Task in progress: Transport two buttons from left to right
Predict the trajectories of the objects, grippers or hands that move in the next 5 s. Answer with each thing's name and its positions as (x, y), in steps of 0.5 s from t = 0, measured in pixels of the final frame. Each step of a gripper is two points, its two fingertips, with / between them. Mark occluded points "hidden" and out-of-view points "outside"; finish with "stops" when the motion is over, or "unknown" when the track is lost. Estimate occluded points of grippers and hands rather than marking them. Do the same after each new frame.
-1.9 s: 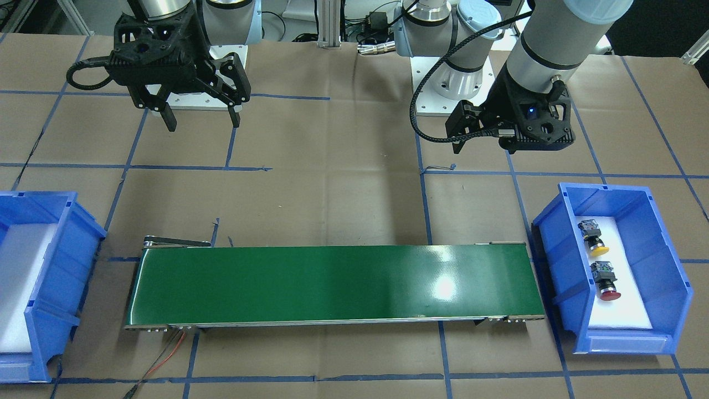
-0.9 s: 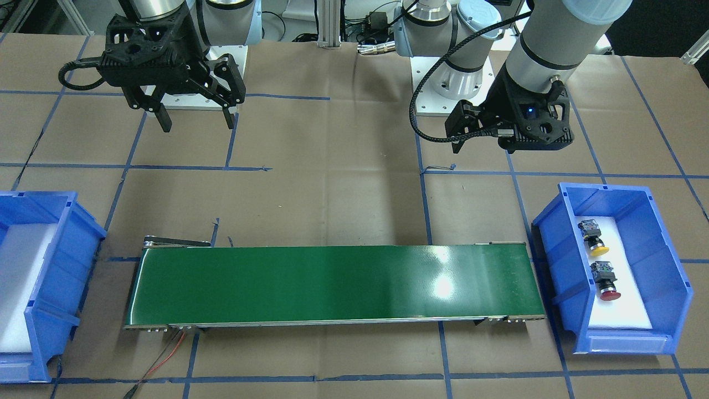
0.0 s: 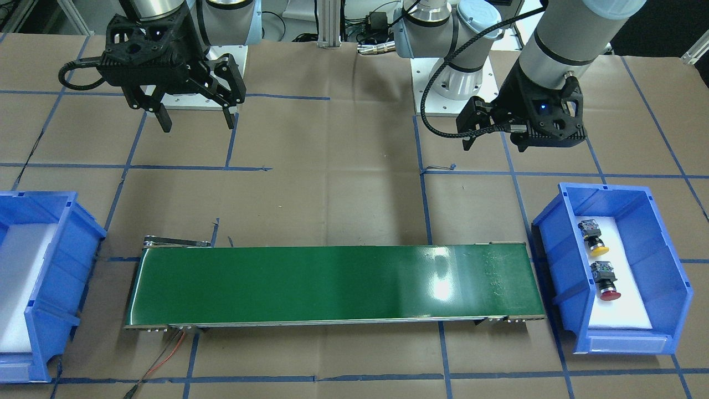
yellow push button: (594, 238) (594, 238) (594, 238) (594, 238) (594, 238) (594, 238) (594, 238) (594, 238) (594, 238) (600, 236) (619, 232)
robot's left gripper: (519, 149)/(469, 148) (596, 163)/(550, 159) (646, 178)/(605, 174) (647, 199)/(607, 196) (632, 213)/(593, 211) (623, 222)/(586, 221) (613, 226)/(577, 226) (609, 229)/(574, 229) (606, 232)/(574, 231) (596, 233)/(579, 233) (609, 233)/(593, 233)

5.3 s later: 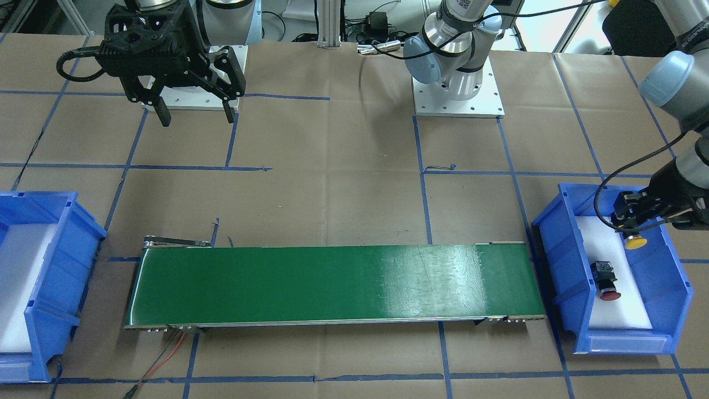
yellow push button: (630, 228) (637, 222) (586, 235) (535, 248) (494, 259) (480, 265) (466, 272) (454, 273) (443, 273) (432, 273) (422, 274)
robot's left gripper: (629, 225)/(612, 224) (642, 216)/(623, 215) (603, 225)/(583, 222) (537, 231)/(517, 228) (494, 251)/(475, 250) (475, 263)/(457, 261) (475, 265)/(452, 264) (506, 256)/(459, 253) (539, 243)/(489, 241) (612, 245)/(562, 242) (661, 241)/(615, 236)

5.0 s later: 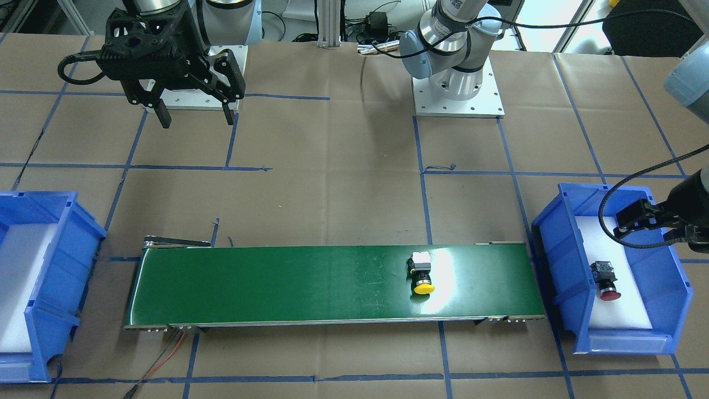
yellow push button: (421, 274) (411, 274) (402, 274) (391, 274) (381, 274) (370, 275) (360, 275) (350, 275) (339, 275) (328, 275) (317, 276)
red push button: (605, 280) (605, 280) (605, 280) (608, 280) (614, 280) (621, 279) (635, 271) (656, 257) (643, 249) (598, 249) (551, 244)
robot's left gripper: (662, 241)/(616, 236) (651, 255)/(608, 249) (636, 269)/(596, 263) (626, 277)/(588, 272) (620, 283)/(588, 278) (617, 285)/(599, 282) (643, 274)/(623, 271) (670, 254)/(649, 251) (659, 253)/(638, 250) (602, 249)/(581, 247) (550, 241)/(529, 241)

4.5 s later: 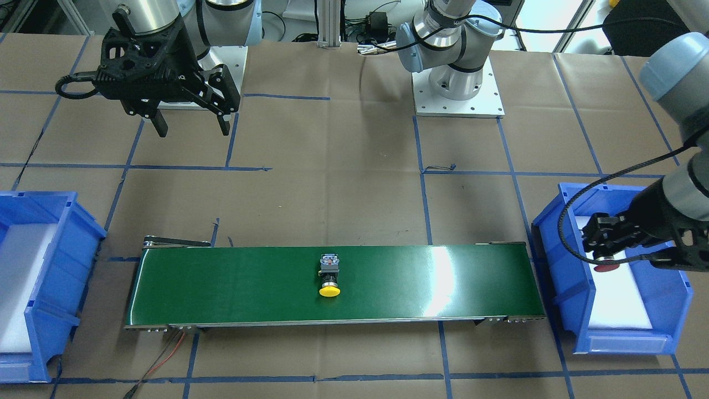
yellow push button: (329, 275) (318, 276) (307, 276) (296, 276) (285, 276) (274, 276) (262, 277) (250, 277) (240, 277) (229, 278) hidden
red push button: (602, 249) (555, 245) (528, 248) (518, 258) (508, 267) (498, 271) (488, 272) (478, 272) (467, 272) (456, 273) (446, 273)
robot's left gripper: (608, 250)/(586, 248) (553, 242)/(531, 241) (529, 247)/(508, 246) (515, 258)/(496, 257) (512, 266)/(493, 265) (518, 269)/(490, 268) (534, 267)/(491, 265) (539, 242)/(494, 240) (531, 186)/(485, 183) (513, 147)/(465, 146) (506, 140)/(457, 139)
robot's right gripper: (226, 132)/(169, 134) (226, 133)/(169, 135) (230, 148)/(175, 149) (235, 181)/(182, 182) (237, 214)/(184, 215) (239, 224)/(187, 225) (241, 237)/(189, 238) (245, 262)/(196, 262) (254, 277)/(208, 277) (254, 280)/(213, 280) (233, 276)/(213, 276)

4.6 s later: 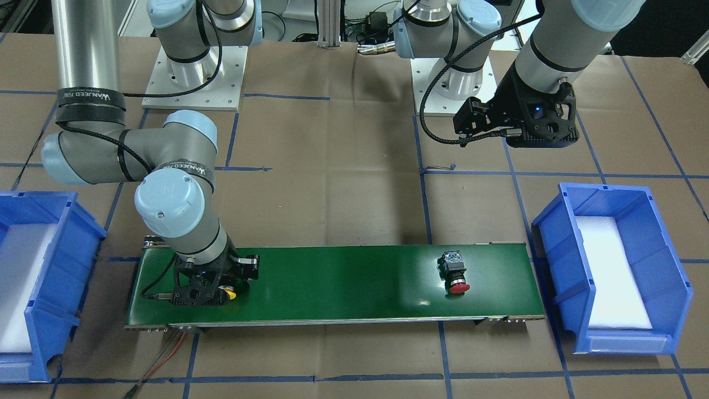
yellow push button: (227, 278) hidden hidden hidden hidden (19, 262) (31, 253) stops
red push button: (454, 273) (444, 273) (434, 273) (424, 273) (414, 273) (403, 274) (392, 274) (382, 274) (371, 274) (360, 274) (350, 275)
robot's right gripper: (252, 279)/(215, 278) (228, 277)/(208, 276) (121, 288)/(97, 287) outside (16, 274)/outside (44, 261)/(23, 261) (53, 253)/(33, 252) (51, 252)/(10, 250) (9, 246)/outside (13, 236)/outside (105, 232)/(46, 224)

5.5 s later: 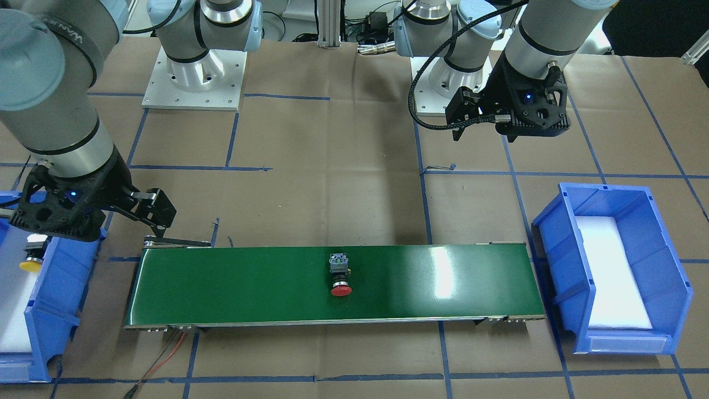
red push button: (340, 275) (330, 275) (319, 275) (308, 276) (298, 276) (288, 276) (278, 276) (268, 276) (258, 277) (248, 277) (239, 278)
robot's right gripper: (161, 231)/(105, 222) (195, 231)/(141, 224) (202, 232)/(148, 225) (207, 238)/(153, 231) (207, 242)/(153, 235) (208, 253)/(155, 247) (215, 262)/(163, 256) (239, 267)/(190, 265) (249, 268)/(203, 266) stops

